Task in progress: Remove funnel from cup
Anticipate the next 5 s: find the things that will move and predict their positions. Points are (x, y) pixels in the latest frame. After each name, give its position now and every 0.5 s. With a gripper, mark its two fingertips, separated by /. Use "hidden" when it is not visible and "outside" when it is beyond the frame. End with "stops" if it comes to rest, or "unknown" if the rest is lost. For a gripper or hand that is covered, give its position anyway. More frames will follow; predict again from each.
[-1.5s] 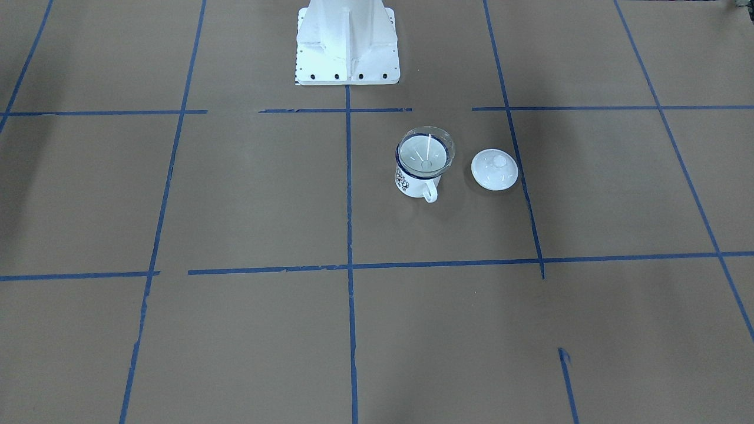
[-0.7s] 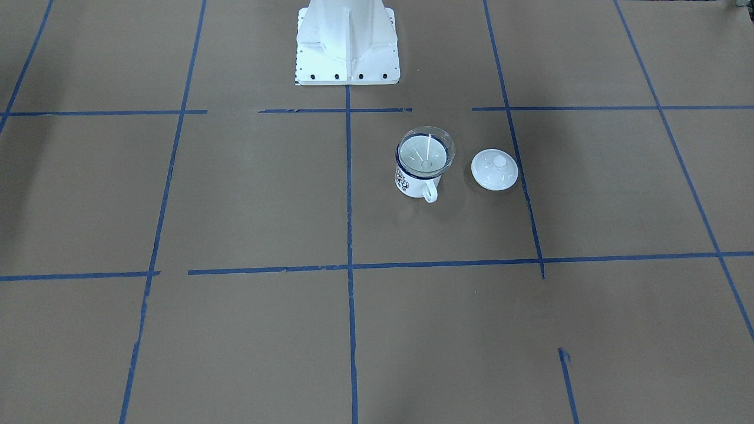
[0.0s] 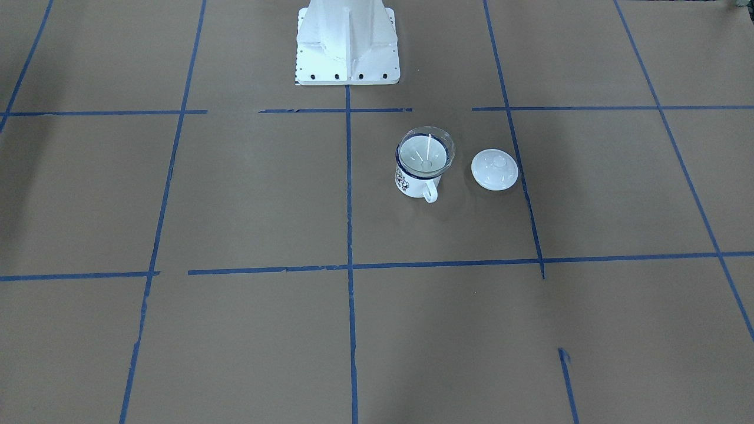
robot's left gripper: outside (699, 192)/(653, 190) (530, 187)/(487, 192) (447, 168)/(404, 180) (425, 163)/(385, 177) (414, 159)/(387, 168) (409, 156)/(389, 163) (409, 157)/(391, 163) (410, 159)/(395, 164) (404, 160)/(400, 162) (405, 161)/(401, 163)

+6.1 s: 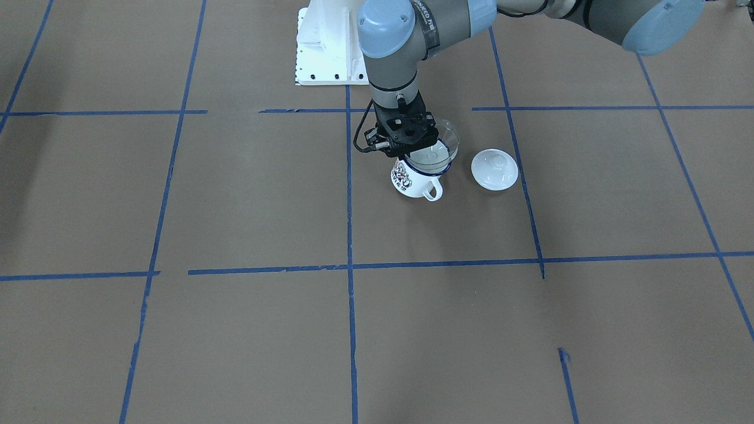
clear plastic funnel: (429, 145) (428, 146) (428, 148) (428, 149) (434, 146) (447, 173) (466, 224) (482, 266) (497, 299) (511, 332) (518, 350)
robot's left gripper: (406, 159)/(401, 161) (407, 159)/(399, 161) (411, 161)/(399, 165) (409, 161)/(400, 164) (406, 158)/(404, 159) (419, 149)/(416, 149) (444, 202)/(442, 203) (505, 309)/(504, 310) (540, 360)/(540, 362) (530, 356)/(530, 357) (527, 346)/(525, 360)

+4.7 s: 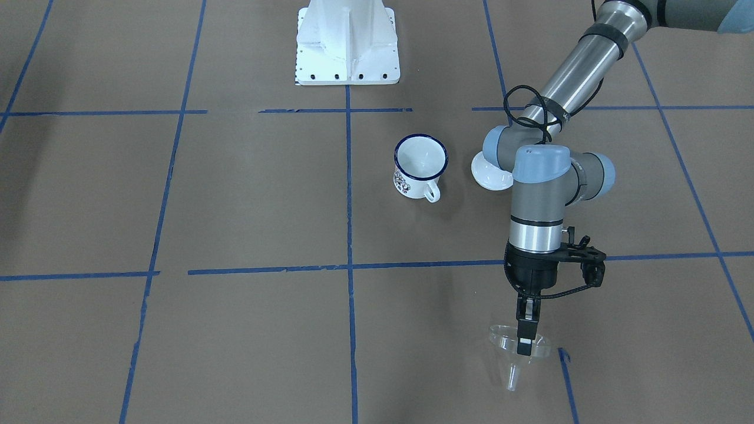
robot's left gripper: (527, 353)/(527, 356) (520, 333)/(513, 354) (515, 277)/(493, 291) (543, 190)/(503, 200) (524, 141)/(483, 152) (510, 150)/(473, 160) (523, 163)/(488, 170) (517, 162)/(482, 168) (511, 160)/(477, 166) (502, 161)/(486, 164) (500, 157)/(487, 160)

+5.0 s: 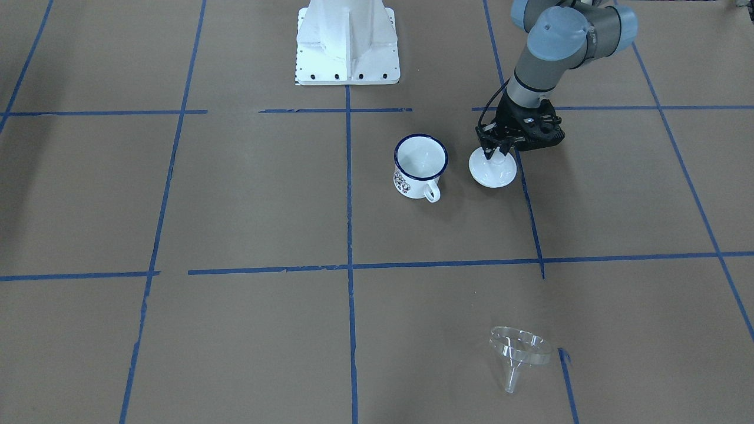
white round lid: (492, 167) (489, 157) (446, 149) (428, 154) (424, 156) stops
robot's left gripper: (500, 157)/(487, 159) (495, 143)/(481, 146) (452, 129)/(436, 133) (433, 145)/(418, 150) (429, 144)/(415, 149) (428, 141)/(414, 146) (429, 142)/(414, 147) (428, 143)/(414, 148) (428, 144)/(414, 148) (435, 140)/(408, 149) (481, 131)/(437, 139)

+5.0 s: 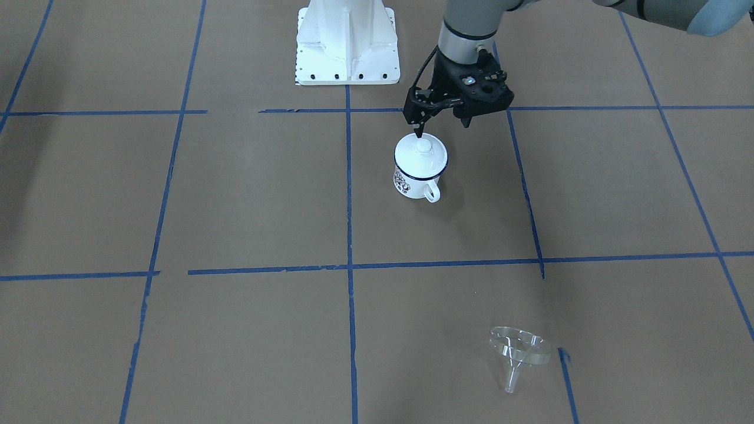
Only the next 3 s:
robot's left gripper: (486, 131)/(441, 139) (688, 147)/(634, 144) outside outside outside outside outside

